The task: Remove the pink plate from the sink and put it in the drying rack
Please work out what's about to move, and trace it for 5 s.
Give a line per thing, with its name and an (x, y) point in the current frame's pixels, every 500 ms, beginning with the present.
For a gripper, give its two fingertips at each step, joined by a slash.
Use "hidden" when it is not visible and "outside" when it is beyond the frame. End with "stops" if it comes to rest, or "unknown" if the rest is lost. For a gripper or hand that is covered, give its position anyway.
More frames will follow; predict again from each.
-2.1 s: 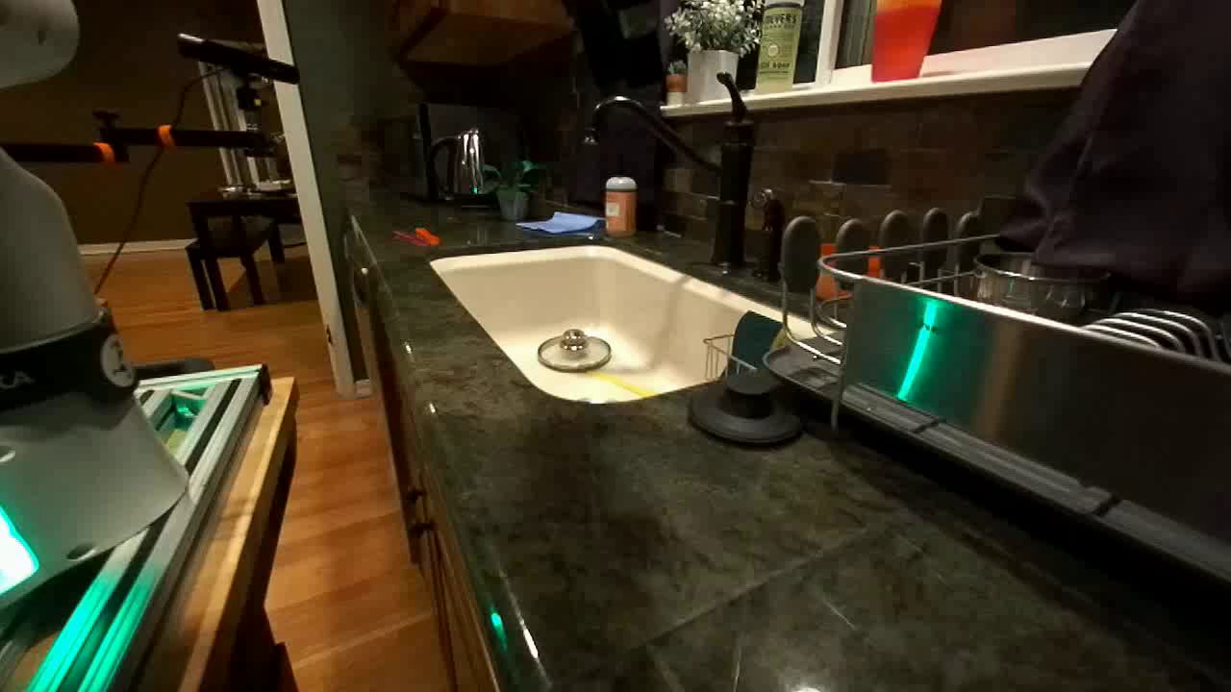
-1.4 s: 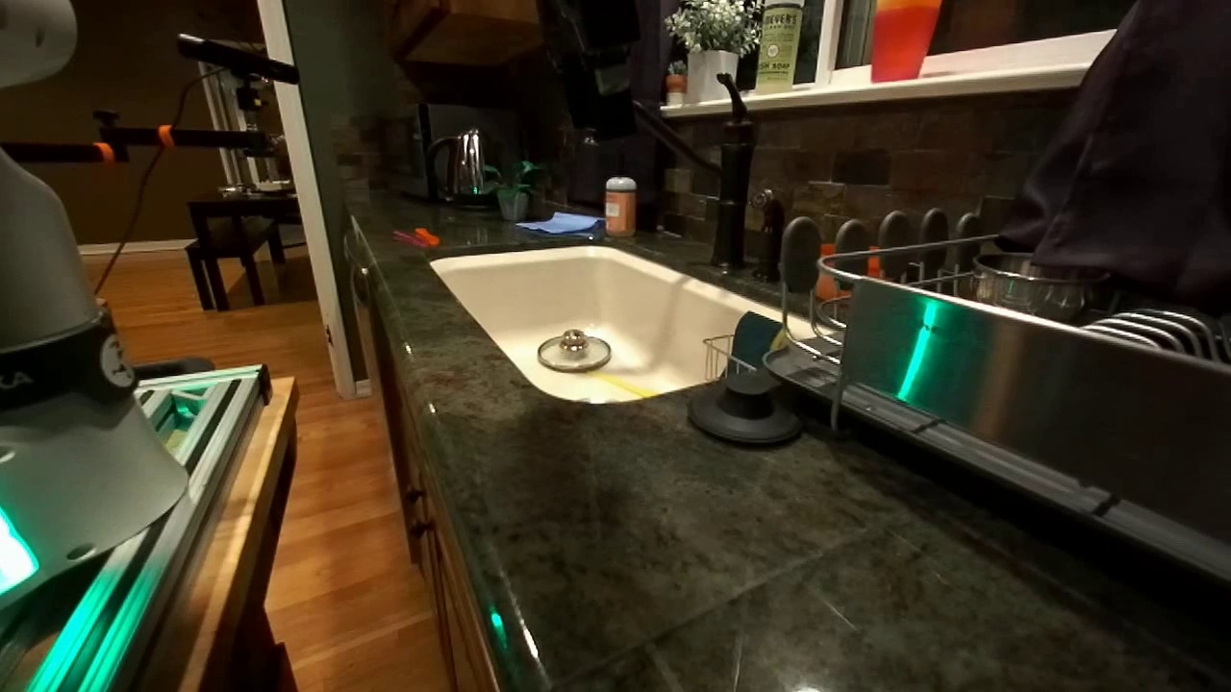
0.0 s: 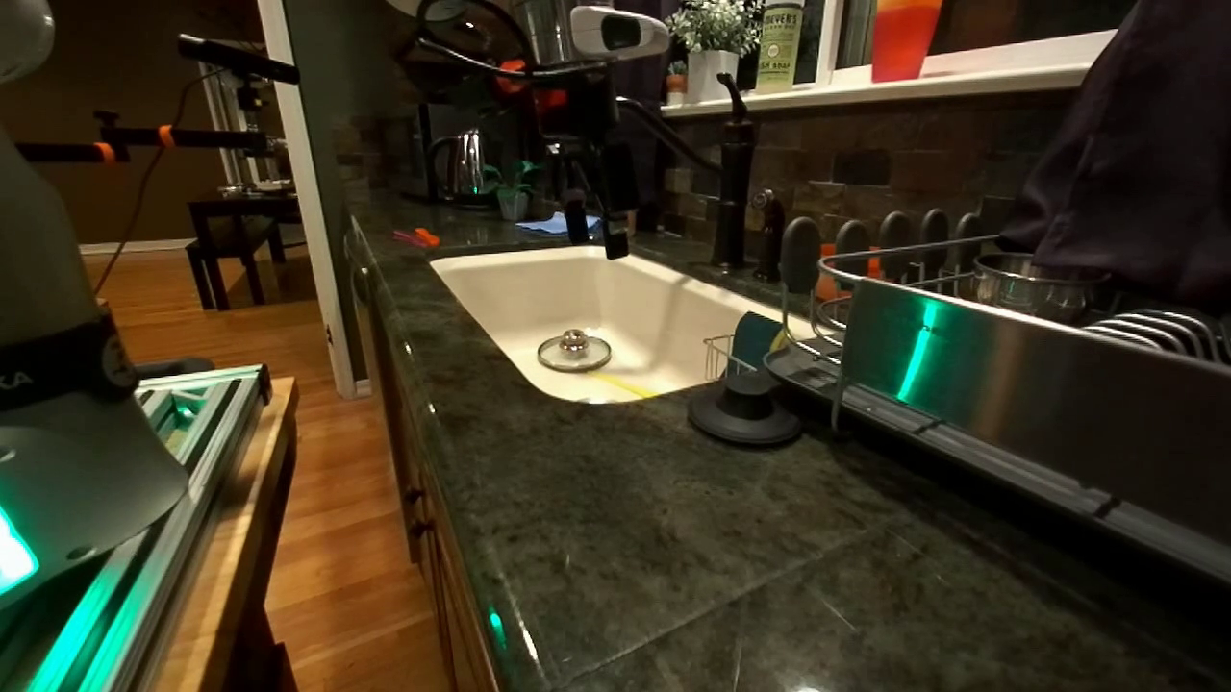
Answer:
gripper: (619, 257)/(582, 245) (621, 257)/(584, 245) (647, 295)/(597, 281) (678, 355)/(623, 336) (689, 375)/(635, 354) (681, 422)/(633, 396) (672, 455)/(626, 426) (687, 460)/(643, 434) (680, 467)/(659, 455) (674, 451)/(670, 449) (658, 416)/(657, 416)

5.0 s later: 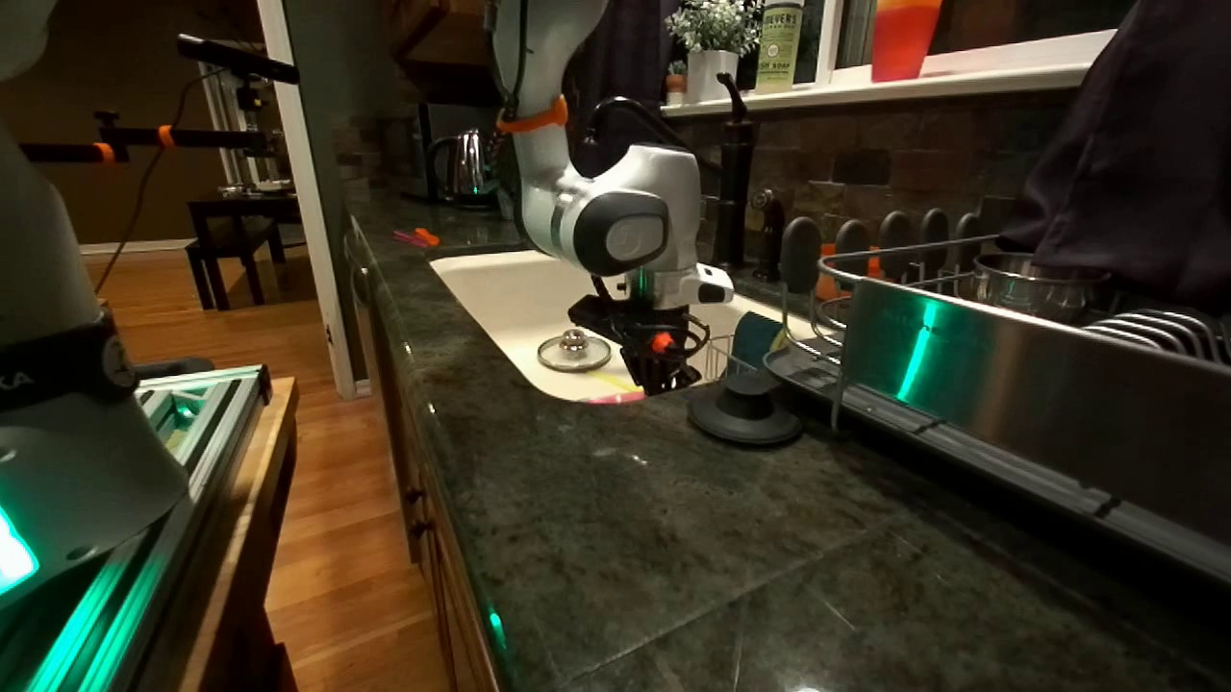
pink plate: (619, 408) (594, 367) (572, 311) (579, 248) (608, 220) (642, 177) (697, 72) (749, 19) (789, 29) (817, 65) (846, 101)
gripper: (658, 416)/(657, 416) (642, 364)/(640, 364) (620, 305)/(618, 305) (644, 201)/(641, 203) (652, 201)/(650, 203) (713, 109)/(710, 111) outside outside outside outside outside

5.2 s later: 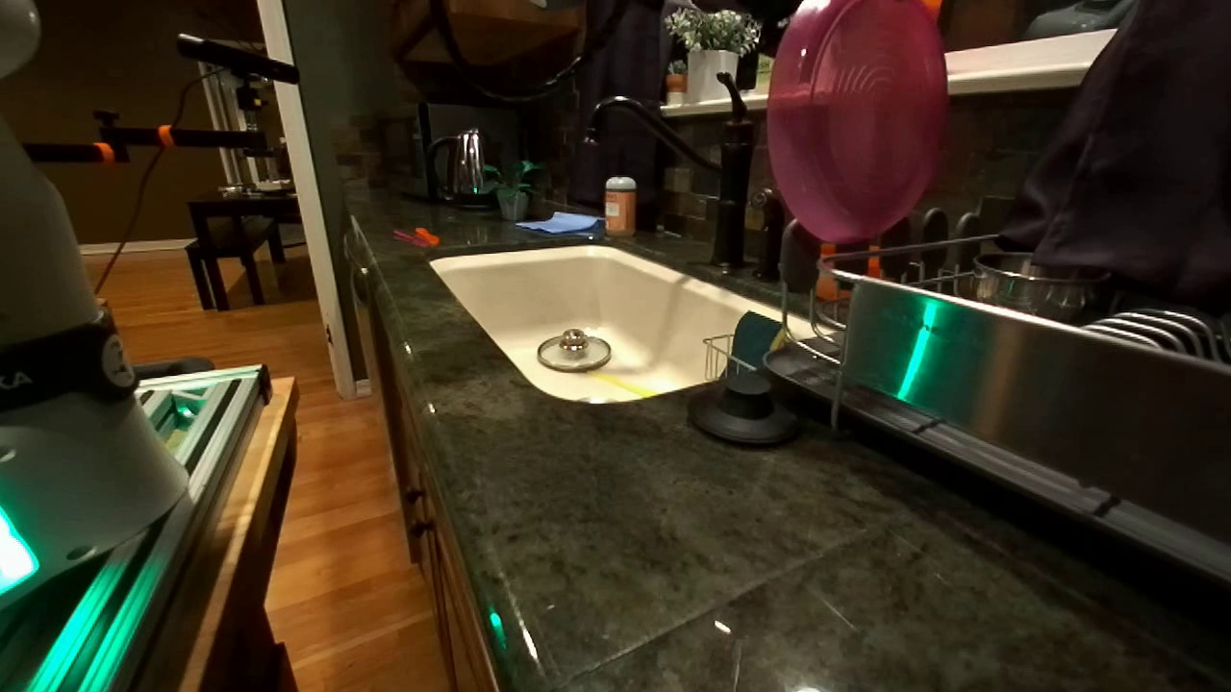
pink plate: (858, 115) (858, 131) (857, 136) (855, 139) (852, 140) (836, 156) (831, 163) (833, 160) (835, 157) stops
gripper: outside (904, 11)/(901, 16) (903, 13)/(901, 18) (900, 16)/(897, 21) (894, 19)/(892, 24) (885, 53)/(860, 100) (881, 83)/(819, 181) (881, 70)/(818, 174) (872, 52)/(812, 155) (861, 32)/(804, 136) outside/(794, 92)

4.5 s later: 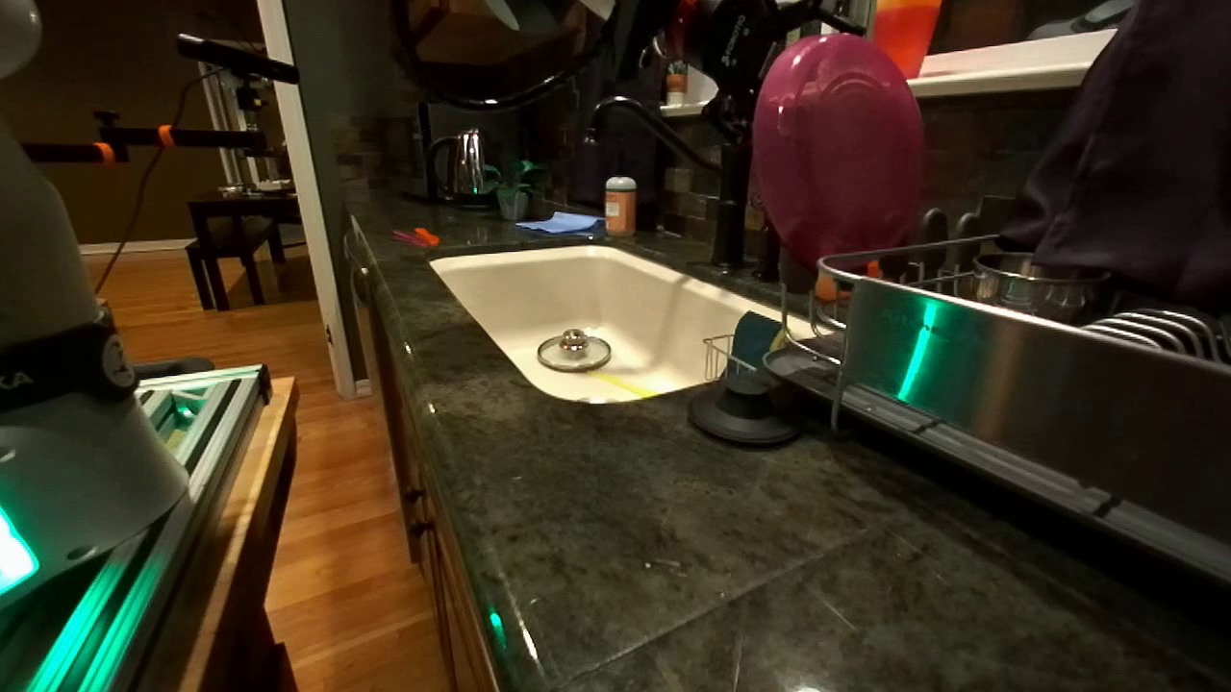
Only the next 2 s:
gripper: (862, 35)/(805, 138) outside/(795, 94) outside/(768, 42) outside outside

